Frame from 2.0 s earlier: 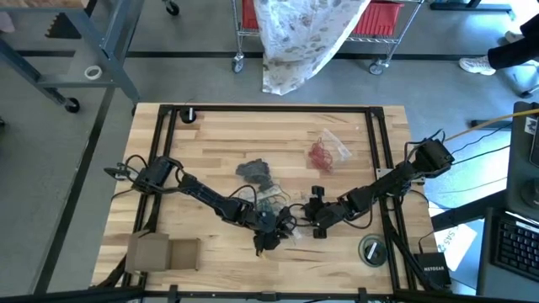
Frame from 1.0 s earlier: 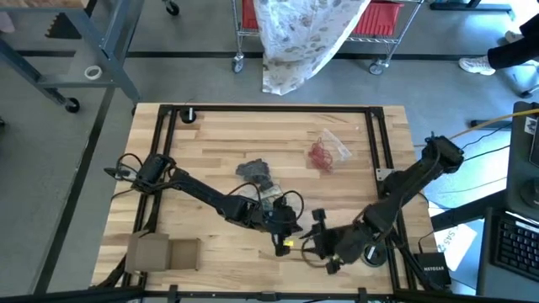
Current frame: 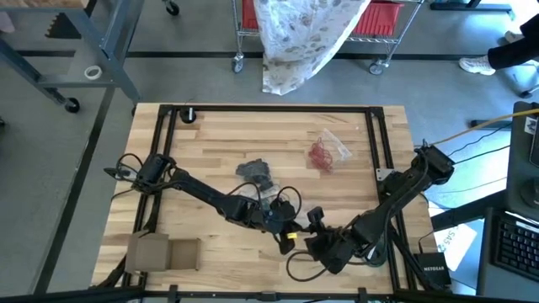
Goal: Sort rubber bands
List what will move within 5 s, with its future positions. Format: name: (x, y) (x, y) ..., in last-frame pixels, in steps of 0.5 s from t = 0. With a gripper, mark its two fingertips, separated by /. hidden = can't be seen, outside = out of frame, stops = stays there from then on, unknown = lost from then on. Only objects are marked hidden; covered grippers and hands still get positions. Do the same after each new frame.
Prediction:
clear plastic bag for teal rubber bands: (293, 217) (292, 215) (283, 212) (276, 210) (280, 210) stops
robot's left gripper: (301, 229)/(301, 229) (302, 227)/(302, 227) (301, 207)/(301, 207) (296, 229)/(296, 233) (294, 226)/(295, 234) (294, 228)/(294, 236) (292, 215)/(292, 218) (294, 212)/(294, 212) (287, 211)/(287, 211) (286, 212)/(286, 212) (295, 213)/(295, 213)
robot's right gripper: (304, 238)/(302, 230) (300, 227)/(300, 227) (304, 237)/(304, 237) (301, 234)/(301, 234) (299, 235)/(299, 235) (297, 236)/(297, 236) (294, 239)/(294, 239) (296, 240)/(296, 240) (297, 237)/(297, 235) (290, 231)/(290, 224) (289, 228)/(289, 224)

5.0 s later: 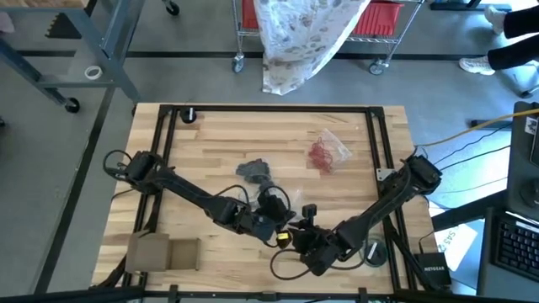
clear plastic bag for teal rubber bands: (281, 208) (279, 207) (276, 207) (255, 207) (255, 212) (258, 216) (262, 217) (267, 217) stops
robot's left gripper: (295, 213)/(295, 213) (292, 219)/(292, 219) (283, 208)/(283, 208) (249, 200)/(249, 200) (248, 205)/(248, 205) (258, 212)/(258, 212) (263, 217)/(263, 217) (270, 221)/(270, 221) (273, 219)/(273, 219) (273, 219)/(273, 219) (263, 208)/(263, 208)
robot's right gripper: (289, 228)/(289, 224) (288, 228)/(290, 214) (291, 233)/(292, 216) (296, 241)/(296, 226) (292, 227)/(293, 217) (298, 218)/(298, 218) (299, 231)/(299, 231) (284, 227)/(284, 227) (281, 227)/(281, 227) (279, 235)/(279, 233) (295, 235)/(295, 223)

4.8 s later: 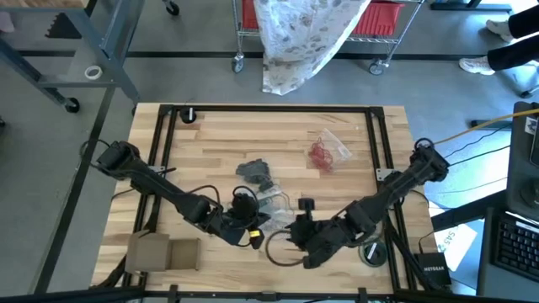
clear plastic bag for teal rubber bands: (268, 216) (264, 212) (264, 212) (264, 212) (265, 213) (266, 215) (269, 216) (272, 214) (273, 211) (270, 211) (262, 205)
robot's left gripper: (271, 216)/(271, 216) (259, 205)/(259, 205) (259, 204)/(259, 204) (260, 205)/(260, 205) (260, 205)/(260, 205) (260, 206)/(260, 206) (269, 215)/(269, 215) (271, 211)/(271, 211) stops
robot's right gripper: (287, 239)/(287, 230) (294, 221)/(296, 211) (289, 204)/(293, 198) (283, 203)/(287, 197) (287, 202)/(287, 202) (292, 214)/(292, 214) (282, 225)/(282, 225) (280, 224)/(280, 224) (275, 229)/(275, 229) (278, 215)/(278, 215) (287, 226)/(286, 217)

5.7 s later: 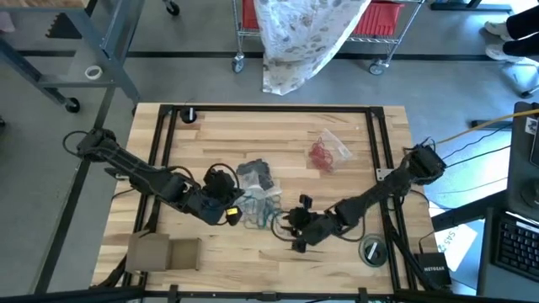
clear plastic bag for teal rubber bands: (252, 197) (252, 197) (252, 197) (259, 206) (266, 215) (269, 216) (268, 214) (263, 208) (258, 203) (254, 199) (255, 198)
robot's left gripper: (245, 191)/(245, 191) (245, 191)/(245, 191) (245, 191)/(245, 191) (248, 197)/(248, 197) (261, 210)/(261, 210) (269, 216)/(269, 216) (273, 218)/(273, 218) (275, 218)/(275, 218) (267, 211)/(267, 211) (248, 188)/(248, 188) (249, 189)/(249, 189)
robot's right gripper: (281, 227)/(283, 219) (275, 225)/(277, 218) (277, 220)/(277, 219) (284, 232)/(284, 232) (286, 227)/(286, 227) (282, 225)/(282, 225) (281, 226)/(281, 226) (278, 230)/(278, 229) (287, 235)/(286, 224) (285, 218)/(286, 209) (279, 218)/(279, 211)

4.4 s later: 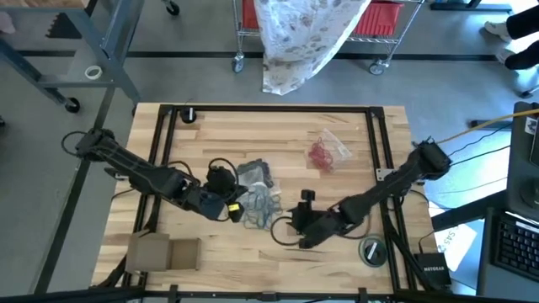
clear plastic bag for teal rubber bands: (254, 199) (255, 198) (255, 199) (263, 206) (269, 211) (269, 212) (269, 212) (269, 212) (270, 212) (270, 210) (273, 208)
teal rubber band: (275, 206) (275, 206) (278, 208) (286, 217) (292, 217) (296, 206) (298, 205) (296, 206) stops
robot's left gripper: (248, 188)/(248, 188) (249, 189)/(249, 189) (249, 190)/(249, 190) (261, 202)/(261, 202) (267, 207)/(267, 207) (267, 208)/(267, 208) (267, 208)/(267, 208) (267, 208)/(267, 208) (267, 208)/(267, 208) (268, 206)/(268, 206) (270, 202)/(270, 202)
robot's right gripper: (287, 221)/(288, 211) (279, 218)/(279, 210) (285, 222)/(285, 222) (297, 229)/(297, 229) (300, 219)/(300, 219) (306, 241)/(306, 241) (308, 217)/(308, 217) (305, 218)/(305, 218) (311, 182)/(311, 182) (302, 202)/(302, 202) (296, 208)/(296, 208)

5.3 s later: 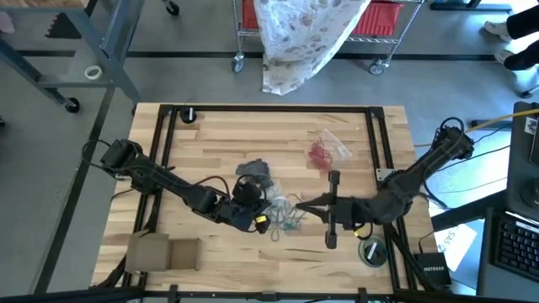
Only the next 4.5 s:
robot's left gripper: (271, 202)/(271, 202) (274, 203)/(274, 203) (277, 205)/(277, 205) (271, 206)/(271, 206) (277, 206)/(277, 206) (280, 207)/(280, 207) (284, 204)/(284, 204) (281, 203)/(281, 203) (277, 207)/(277, 207) (268, 209)/(268, 209)
robot's right gripper: (296, 206)/(296, 206) (290, 201)/(290, 201) (277, 218)/(277, 218) (285, 202)/(285, 202) (283, 210)/(283, 210) (282, 217)/(282, 217) (290, 220)/(290, 220) (287, 214)/(287, 214) (281, 222)/(281, 213) (302, 237)/(301, 225)

